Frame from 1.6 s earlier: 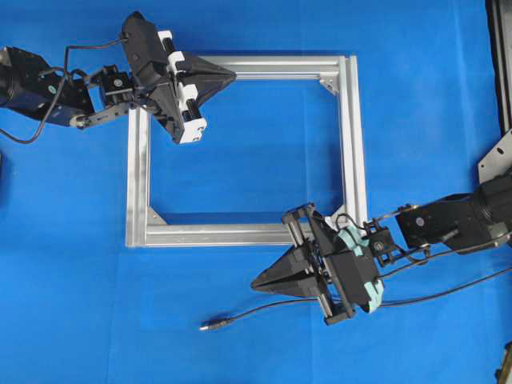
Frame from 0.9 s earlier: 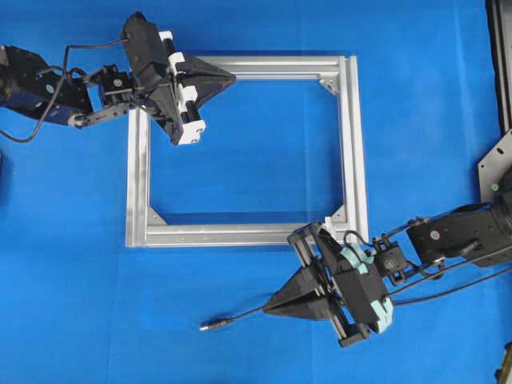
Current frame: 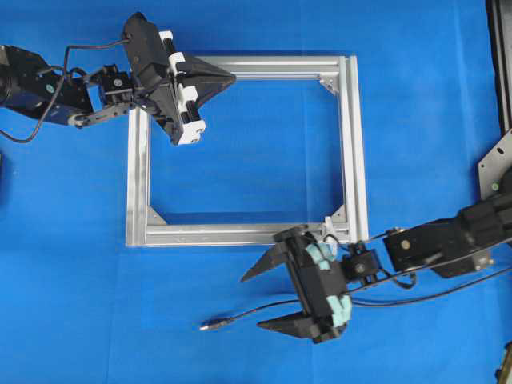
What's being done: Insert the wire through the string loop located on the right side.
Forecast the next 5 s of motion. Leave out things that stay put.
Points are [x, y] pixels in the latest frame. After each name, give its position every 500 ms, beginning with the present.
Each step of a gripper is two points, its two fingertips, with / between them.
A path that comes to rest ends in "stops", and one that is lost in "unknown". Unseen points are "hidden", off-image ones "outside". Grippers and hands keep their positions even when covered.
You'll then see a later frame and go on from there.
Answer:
black wire with plug: [356, 303] [355, 300] [355, 298] [355, 296] [355, 296] [356, 296] [356, 296] [357, 296] [379, 283] [412, 263] [432, 249]
robot's right gripper: [257, 331]/[241, 279] [244, 328]/[232, 281] [239, 306]/[238, 304] [239, 306]/[239, 304] [246, 306]/[245, 305] [246, 306]/[245, 305] [246, 306]/[245, 305] [246, 306]/[246, 305] [287, 299]/[287, 297] [366, 273]/[365, 272] [402, 259]/[402, 257]

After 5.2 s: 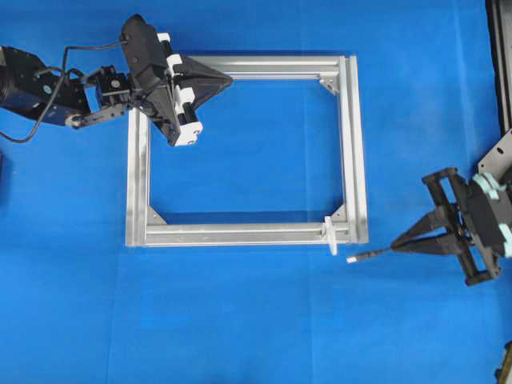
black wire with plug: [430, 238] [427, 225] [425, 218] [425, 218] [424, 218] [415, 225] [403, 234] stops
robot's left gripper: [228, 85]/[229, 89] [228, 85]/[229, 88] [228, 85]/[229, 89] [228, 85]/[229, 88] [228, 85]/[229, 88] [228, 85]/[229, 89] [228, 86]/[229, 89] [232, 106]/[233, 109] [235, 187]/[235, 191] [226, 244]/[225, 248] [278, 247]/[278, 251]
robot's right gripper: [398, 250]/[397, 249] [389, 225]/[389, 224] [389, 225]/[389, 224] [389, 225]/[389, 224] [388, 225]/[387, 223] [368, 229]/[367, 227] [334, 237]/[334, 235] stops

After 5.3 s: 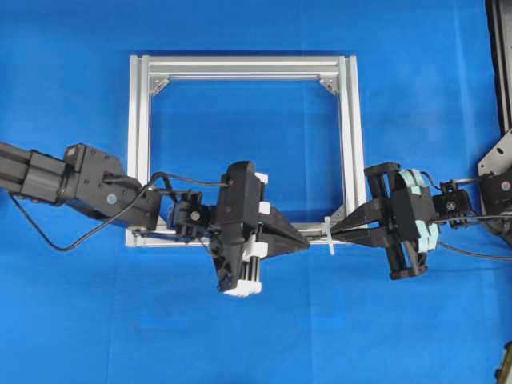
black wire with plug: [402, 235] [402, 235] [402, 235] [402, 235] [401, 236] [401, 236] [400, 237] [400, 240] [391, 241] [372, 244] [339, 254]
robot's left gripper: [302, 245]/[302, 249] [309, 228]/[307, 255] [314, 215]/[312, 272] [307, 220]/[305, 273] [307, 220]/[305, 273] [308, 227]/[307, 265] [308, 241]/[308, 249] [308, 242]/[308, 250] [305, 242]/[305, 250] [252, 232]/[252, 240] [178, 236]/[176, 244]
robot's right gripper: [332, 237]/[332, 236] [332, 237]/[332, 235] [332, 237]/[332, 235] [332, 237]/[332, 235] [332, 237]/[332, 235] [332, 237]/[332, 235] [331, 238]/[331, 236] [340, 260]/[331, 216] [341, 262]/[331, 210] stops

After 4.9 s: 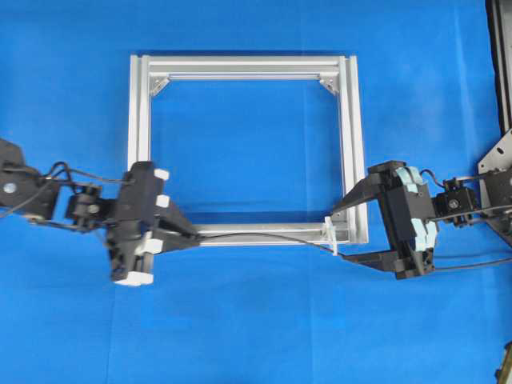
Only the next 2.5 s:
black wire with plug: [344, 255] [319, 250] [319, 242] [324, 238] stops
robot's left gripper: [193, 236]/[191, 244] [138, 230]/[136, 238] [130, 229]/[128, 237] [135, 207]/[125, 255] [140, 206]/[129, 254] [137, 203]/[124, 254]
robot's right gripper: [344, 262]/[334, 210] [344, 262]/[334, 209] [344, 262]/[334, 209] [344, 262]/[334, 209] [348, 262]/[337, 208] [365, 254]/[352, 196]

